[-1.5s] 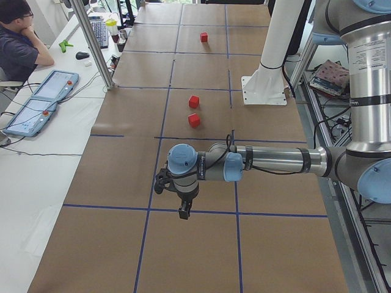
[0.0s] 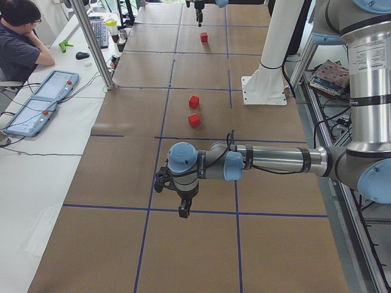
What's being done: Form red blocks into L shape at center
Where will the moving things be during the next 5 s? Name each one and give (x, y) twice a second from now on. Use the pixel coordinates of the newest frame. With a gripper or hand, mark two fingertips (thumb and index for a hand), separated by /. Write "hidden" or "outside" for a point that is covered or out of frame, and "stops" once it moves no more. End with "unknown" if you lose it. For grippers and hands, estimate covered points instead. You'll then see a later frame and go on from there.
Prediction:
red cube: (204, 37) (204, 37) (204, 37) (203, 37) (199, 38) (196, 51) (193, 70) (196, 83) (197, 85) stops
robot's right gripper: (200, 29)/(198, 24) (204, 36)/(201, 30) (206, 41)/(203, 35) (206, 43)/(204, 39) (203, 43)/(201, 39) (198, 54)/(197, 50) (196, 75)/(196, 70) (199, 89)/(199, 84) (200, 92)/(200, 87) (200, 93)/(201, 87) (198, 91)/(198, 82)

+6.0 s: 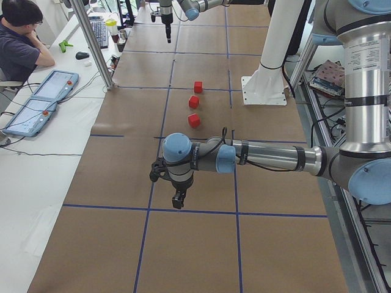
red cube: (194, 102) (194, 102) (194, 102) (194, 102) (194, 102) (194, 102) (194, 102) (194, 102) (194, 102) (189, 95) (185, 88)
robot's left gripper: (181, 205)/(189, 185) (163, 188)/(174, 170) (155, 169)/(166, 152) (170, 129)/(179, 115) (184, 107)/(189, 95) (189, 104)/(192, 94) (190, 107)/(193, 96) (190, 107)/(193, 98) (190, 105)/(192, 99) (188, 100)/(189, 94) (182, 92)/(182, 86)
robot's right gripper: (170, 45)/(170, 39) (180, 23)/(177, 17) (197, 7)/(194, 3) (202, 5)/(200, 0) stops

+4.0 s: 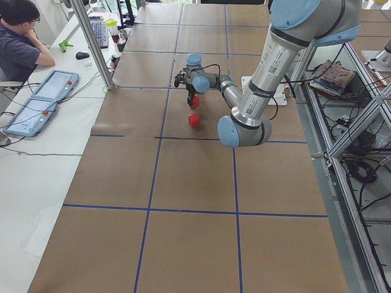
red cube: (194, 102) (189, 95) (185, 88) (185, 87) (186, 86) (187, 86) (189, 86) stops
robot's left gripper: (190, 105)/(192, 99) (188, 100)/(189, 94) (182, 92)/(182, 86) (182, 90)/(182, 84) (184, 90)/(183, 85) (185, 90)/(184, 85) (186, 91)/(186, 85) stops

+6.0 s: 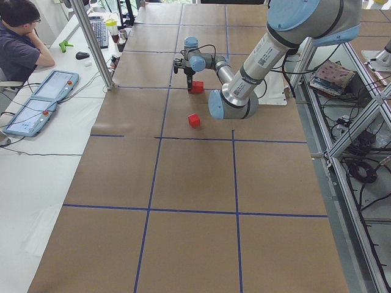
robot's left gripper: (189, 91)/(189, 86) (189, 91)/(189, 86) (189, 91)/(189, 86) (189, 91)/(189, 85) (190, 87)/(190, 78) (187, 93)/(188, 82) (190, 105)/(186, 94) (193, 112)/(187, 102) (194, 119)/(189, 109) (194, 122)/(188, 112) (194, 124)/(189, 114)

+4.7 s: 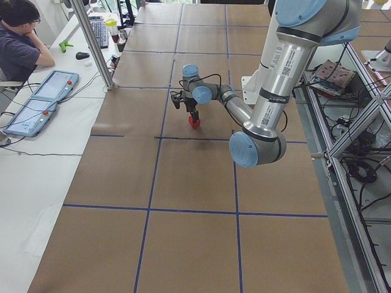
red cube: (194, 120) (194, 120) (194, 120) (194, 120) (194, 120) (194, 120) (194, 120) (194, 120) (188, 107) (185, 98) (185, 93)
person's hand: (29, 31)/(33, 27) (29, 31)/(33, 27) (29, 31)/(33, 27) (29, 31)/(33, 27) (29, 31)/(33, 27) (29, 31)/(33, 27) (31, 29)/(33, 25) (34, 27)/(33, 23) (36, 19)/(37, 12) (39, 16)/(39, 9) (40, 15)/(39, 10)
robot's left gripper: (194, 123)/(189, 113) (194, 123)/(189, 113) (195, 121)/(190, 111) (195, 123)/(189, 113) (197, 125)/(191, 116) (197, 126)/(193, 118) (196, 126)/(192, 118) (195, 125)/(191, 118) (189, 113)/(184, 108) (187, 100)/(179, 97) (191, 97)/(182, 96)

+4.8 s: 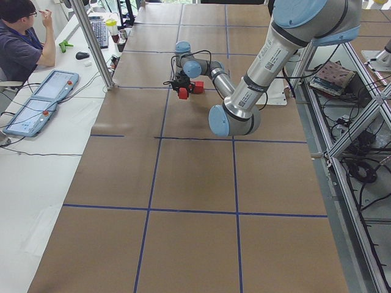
person's hand: (42, 15)/(39, 10) (38, 15)/(38, 8) (35, 17)/(37, 9) (34, 23)/(36, 15) (34, 29)/(35, 22) (32, 28)/(32, 23) (31, 27)/(29, 22) (31, 25)/(29, 18) (31, 23)/(29, 13) (29, 24)/(28, 16) (28, 25)/(27, 19)
robot's left gripper: (188, 97)/(180, 96) (194, 95)/(186, 94) (195, 94)/(187, 94) (195, 95)/(187, 94) (195, 95)/(187, 95) (195, 95)/(187, 95) (194, 95)/(186, 95) (194, 95)/(186, 95) (197, 94)/(185, 92) (200, 87)/(187, 85) (201, 97)/(191, 89)

